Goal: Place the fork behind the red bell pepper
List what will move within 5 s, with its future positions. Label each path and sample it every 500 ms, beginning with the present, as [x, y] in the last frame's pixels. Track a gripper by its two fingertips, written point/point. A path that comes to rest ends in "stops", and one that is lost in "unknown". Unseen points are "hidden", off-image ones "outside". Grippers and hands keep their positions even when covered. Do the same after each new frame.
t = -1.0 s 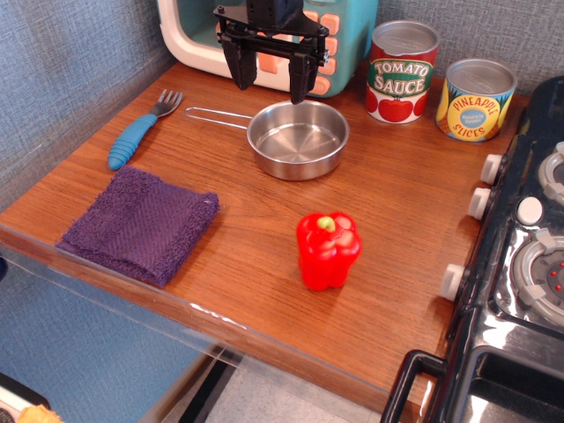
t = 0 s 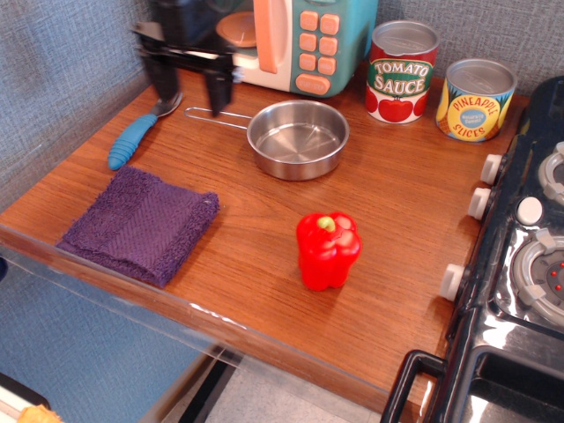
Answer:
blue-handled fork: [143, 129] [143, 129] [143, 129] [139, 130] [127, 135] [208, 120] [304, 143] [363, 170] [398, 181] [396, 175] [396, 175]
black robot gripper: [167, 103]/[218, 115] [114, 121]/[164, 133] [98, 145]/[144, 156] [107, 145]/[142, 151] [102, 149]/[130, 154] [186, 131]/[216, 138] [283, 154]/[314, 162] [341, 185]/[374, 195] [375, 198]/[409, 208] [364, 183]/[408, 194] [356, 145]/[420, 155]

